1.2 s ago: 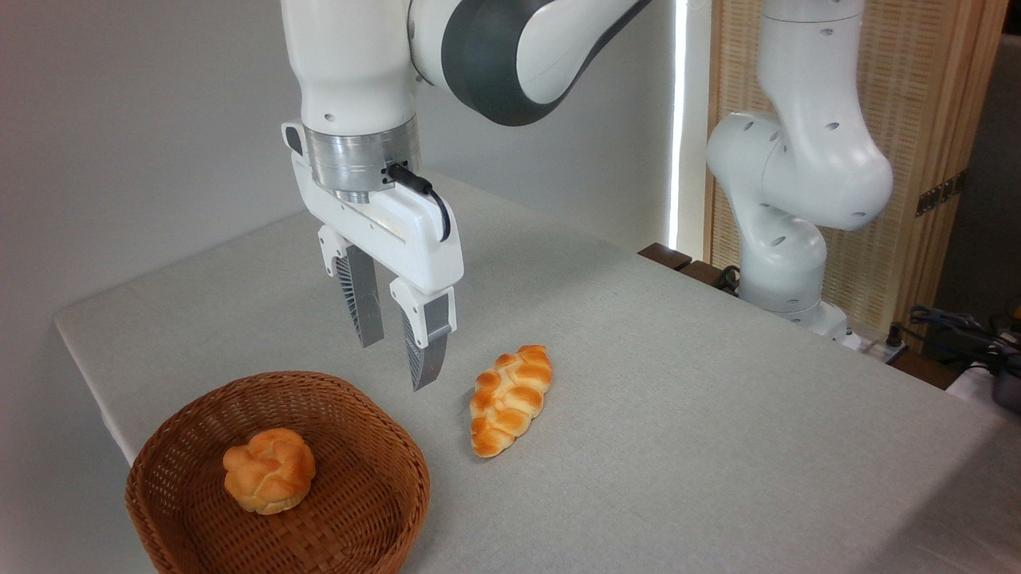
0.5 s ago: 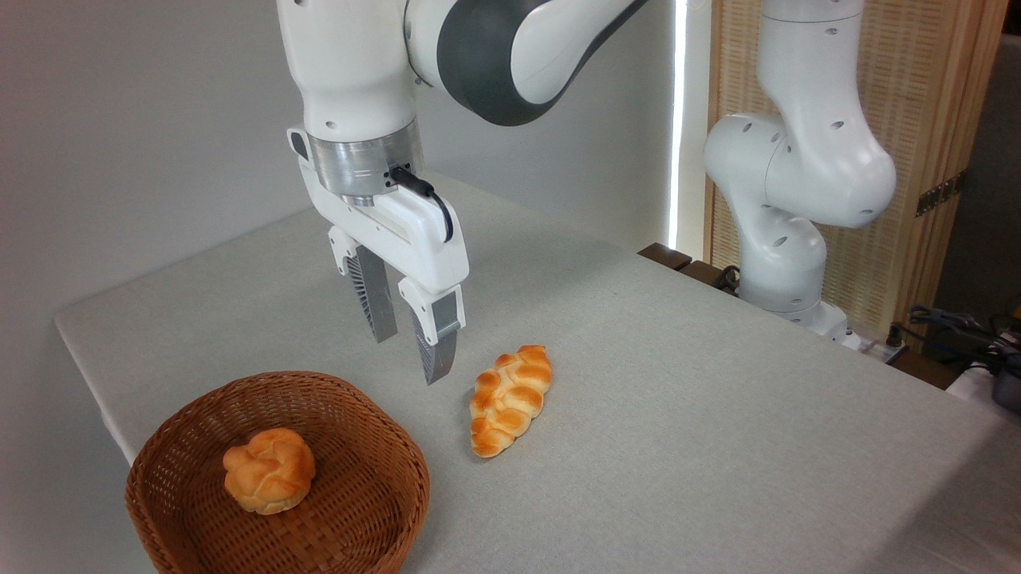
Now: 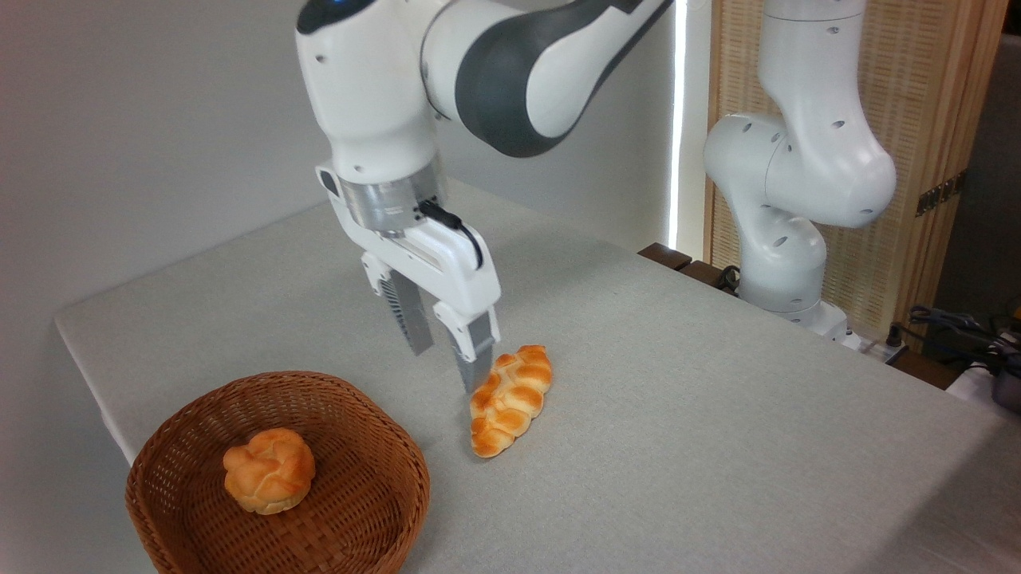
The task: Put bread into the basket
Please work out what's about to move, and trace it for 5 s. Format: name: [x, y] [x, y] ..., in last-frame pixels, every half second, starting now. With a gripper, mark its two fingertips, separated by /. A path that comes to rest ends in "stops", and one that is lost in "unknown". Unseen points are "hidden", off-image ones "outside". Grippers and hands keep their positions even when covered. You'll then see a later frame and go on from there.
braided bread loaf: [510, 400] [510, 400] [510, 400] [510, 400] [510, 400] [469, 388] [428, 375] [335, 375] [284, 397] [302, 440] [332, 491]
robot gripper: [423, 351]/[477, 389] [459, 372]/[519, 406] [472, 383]/[533, 414] [470, 386]/[528, 417] [467, 389]/[523, 419] [432, 374]/[481, 402] [396, 358]/[438, 385] [304, 353]/[351, 385] [242, 363]/[306, 402] [272, 352]/[338, 394] [334, 326]/[391, 366]

